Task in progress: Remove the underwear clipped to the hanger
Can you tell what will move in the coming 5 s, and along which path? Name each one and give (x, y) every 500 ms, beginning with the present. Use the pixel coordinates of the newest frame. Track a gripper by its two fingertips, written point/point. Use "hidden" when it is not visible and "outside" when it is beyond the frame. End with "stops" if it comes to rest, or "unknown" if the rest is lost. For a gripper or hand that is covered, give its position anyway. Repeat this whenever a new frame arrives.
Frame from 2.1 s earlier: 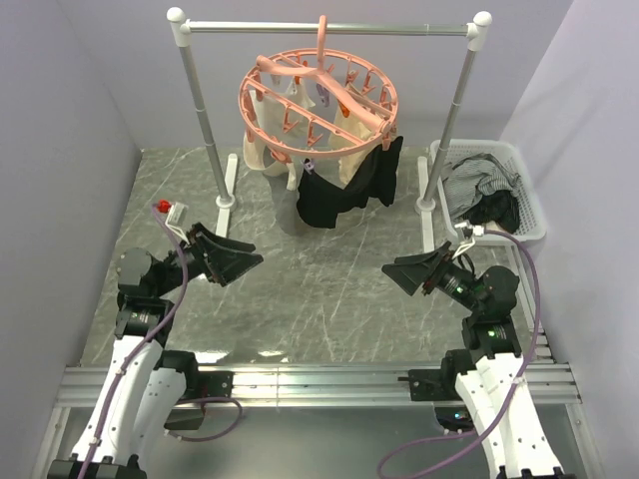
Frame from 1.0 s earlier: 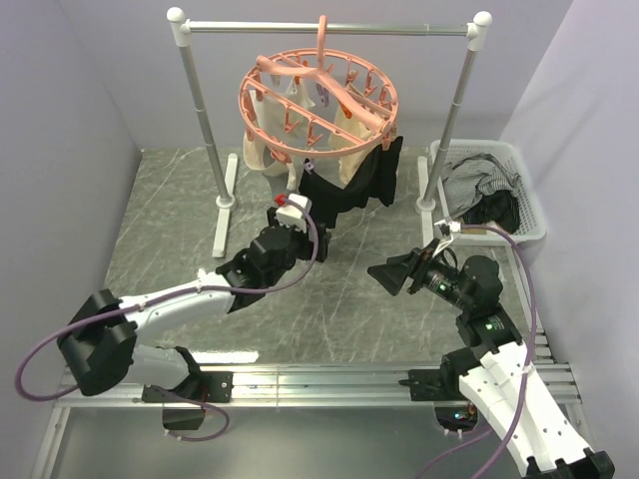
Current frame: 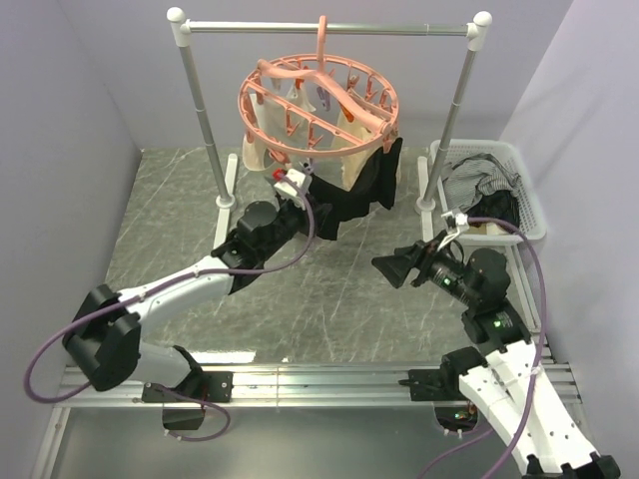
black underwear: (352, 194) (347, 196) (347, 188) (347, 191) (350, 190) (351, 191) (350, 193) (346, 192) (346, 192) (346, 189) (344, 182)
robot's left gripper: (322, 200)/(331, 205) (314, 214)/(324, 219) (314, 213)/(323, 218) (318, 204)/(332, 209) (307, 204)/(324, 208) (324, 192)/(324, 192) (322, 198)/(322, 198) (322, 207)/(322, 207) (301, 205)/(329, 221) (311, 212)/(339, 226) (288, 193)/(319, 203)
robot's right gripper: (373, 258)/(394, 250) (352, 194)/(383, 185) (325, 186)/(358, 168) (323, 190)/(357, 175) (354, 198)/(389, 184) (357, 212)/(391, 198) (348, 207)/(382, 194) (342, 199)/(377, 186) (340, 199)/(375, 186) (343, 203)/(378, 190) (344, 204)/(379, 192)

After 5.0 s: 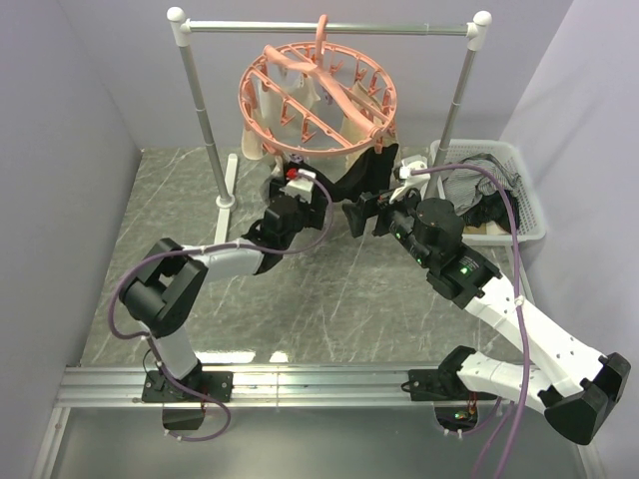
black underwear: (344, 182) (343, 185) (346, 189) (341, 199) (331, 205) (329, 206) (326, 207) (326, 208) (328, 210) (344, 213) (339, 215)
pink round clip hanger: (318, 97) (319, 98) (320, 101) (316, 102) (316, 99) (317, 94) (318, 90) (320, 88) (324, 89) (327, 87) (320, 101)
beige underwear: (365, 137) (366, 139) (370, 144) (363, 146) (365, 142) (365, 139) (365, 136) (368, 136) (372, 139) (375, 136) (382, 153)
robot's left gripper: (289, 194)/(321, 204) (282, 192)/(314, 202) (331, 197)/(331, 197) (324, 211)/(324, 211) (310, 224)/(310, 224) (314, 228)/(314, 228) (318, 231)/(318, 231) stops
robot's right gripper: (344, 204)/(379, 192) (346, 207)/(381, 194) (348, 209)/(383, 197) (347, 208)/(381, 196) (330, 191)/(365, 178) (292, 183)/(325, 164) (267, 176)/(300, 158) (268, 168)/(298, 157) (275, 160)/(287, 157) (269, 162)/(295, 156) (289, 177)/(321, 169)

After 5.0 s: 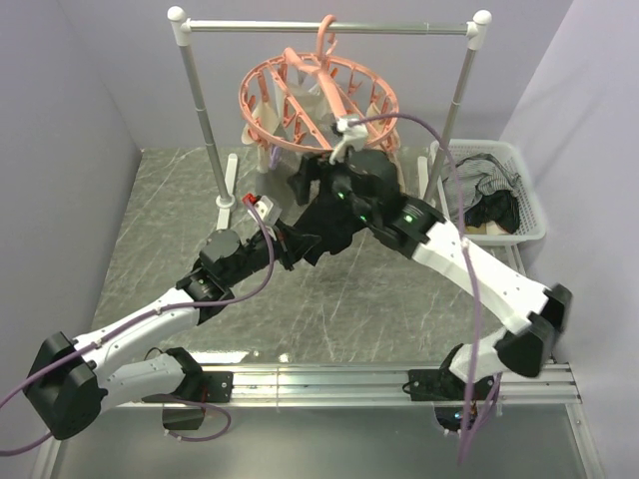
black underwear: (339, 215) (328, 216) (320, 218) (316, 219) (313, 221) (298, 257) (304, 253) (300, 266) (310, 257) (312, 268) (363, 248)
grey underwear with cream waistband: (280, 152) (272, 150) (278, 149) (274, 155) (276, 151) (276, 153) (280, 153) (284, 160) (288, 164) (295, 170) (299, 174)
beige underwear: (382, 153) (374, 158) (379, 153) (376, 165) (374, 160) (372, 172) (371, 155) (372, 152) (366, 141) (357, 135) (351, 132)
robot's left gripper: (319, 235)/(319, 236) (303, 233)/(303, 233) (296, 236)/(296, 236) (290, 236)/(290, 236) (288, 234)/(288, 235) (288, 235)/(288, 235) (289, 234)/(289, 235) (293, 231)/(293, 231) (304, 233)/(304, 233) (310, 238)/(310, 238) (282, 254)/(303, 271)
robot's right gripper: (289, 177)/(321, 169) (341, 200)/(372, 183) (350, 193)/(376, 169) (343, 184)/(364, 157) (343, 180)/(355, 160) (345, 166)/(348, 160) (345, 168)/(364, 150) (353, 223)/(376, 203) (310, 284)/(328, 255) (303, 254)/(320, 239) (376, 223)/(376, 223)

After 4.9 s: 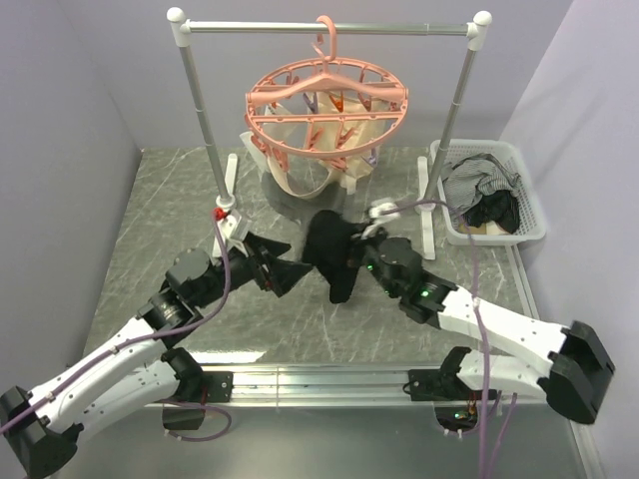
black underwear: (333, 252) (447, 237) (465, 194) (472, 171) stops
grey underwear with cream waistband: (298, 174) (303, 174) (297, 171) (294, 167) (287, 164) (280, 157) (278, 154) stops
beige underwear: (349, 133) (354, 131) (359, 136) (366, 141) (371, 148) (374, 152) (374, 155) (371, 158) stops
robot's left gripper: (289, 246)/(310, 264) (278, 266)/(298, 280) (275, 269)/(295, 284) (266, 266)/(287, 278) (261, 265)/(286, 273) (263, 237)/(296, 244) (290, 219)/(290, 219) (284, 226)/(284, 226) (242, 230)/(278, 229) (242, 203)/(269, 206) (277, 205)/(277, 205)
robot's right gripper: (342, 232)/(342, 232) (464, 227)/(464, 227) (509, 145)/(514, 154) (483, 167)/(505, 194) (380, 208)/(410, 212) (341, 245)/(369, 238) (334, 252)/(362, 241) (317, 227)/(345, 212) (314, 237)/(342, 221) (317, 250)/(344, 235) (318, 252)/(346, 237)

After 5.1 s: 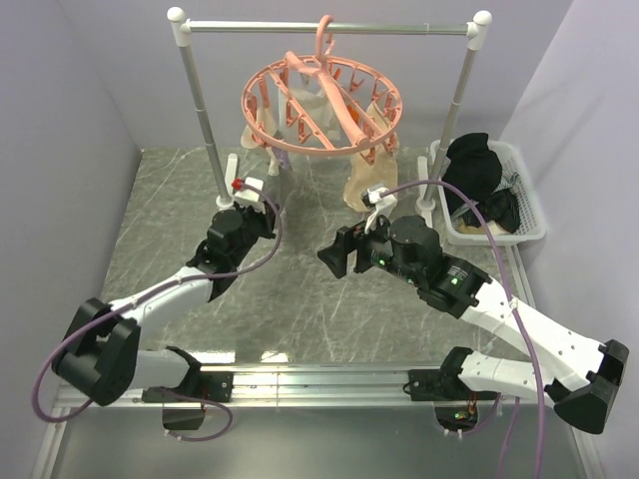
grey underwear with cream waistband: (279, 152) (280, 165) (281, 172) (282, 175) (285, 174) (287, 178) (284, 181) (280, 185) (282, 185) (283, 189) (279, 193)
pink round clip hanger: (323, 103) (324, 107) (322, 106) (321, 107) (325, 106) (322, 103) (313, 102) stops
beige underwear: (370, 162) (377, 160) (360, 143) (353, 138) (367, 140) (362, 138) (350, 135) (340, 137) (346, 136) (344, 135) (337, 134)
robot's left gripper: (277, 206)/(277, 206) (291, 231)/(291, 231) (299, 237)/(300, 237) (304, 239)/(305, 239) (308, 243)/(308, 243) (316, 243)/(316, 243) (324, 246)/(324, 246) (328, 247)/(328, 247) stops
robot's right gripper: (319, 252)/(346, 237) (312, 240)/(341, 225) (296, 198)/(329, 181) (300, 190)/(333, 170) (301, 184)/(326, 164) (294, 178)/(317, 161) (291, 174)/(318, 156) (281, 178)/(304, 162) (290, 165)/(305, 158) (288, 166)/(308, 156) (301, 182)/(332, 169)

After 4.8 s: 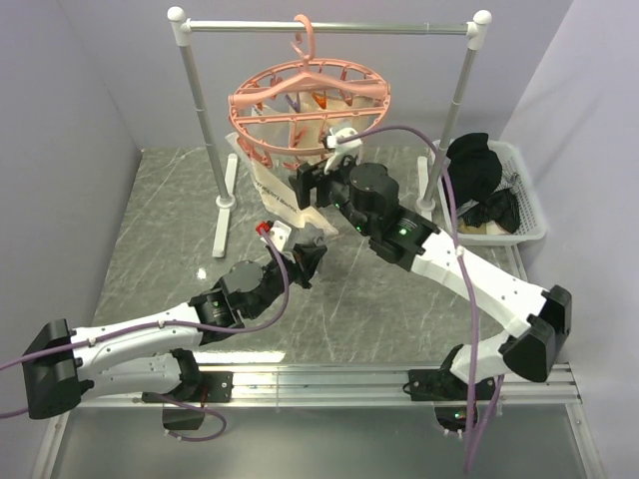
grey underwear with cream waistband: (281, 193) (278, 194) (282, 194) (280, 194) (278, 196) (280, 198) (281, 198) (291, 203) (296, 205) (302, 207) (305, 208)
robot's left gripper: (325, 246)/(325, 246) (337, 256)/(338, 256) (341, 258)/(342, 258) (332, 270)/(333, 271) (333, 273)/(334, 274) (341, 264)/(343, 266) (304, 250)/(334, 271) (253, 242)/(289, 248) (241, 239)/(279, 239) (228, 193)/(263, 186) (232, 170)/(252, 167)
robot's right gripper: (290, 177)/(321, 162) (317, 196)/(348, 184) (338, 231)/(368, 223) (313, 241)/(339, 232) (292, 244)/(314, 235) (301, 257)/(302, 257) (309, 243)/(309, 243) (315, 237)/(315, 237) (327, 239)/(327, 239) (336, 241)/(336, 241) (337, 242)/(337, 242)

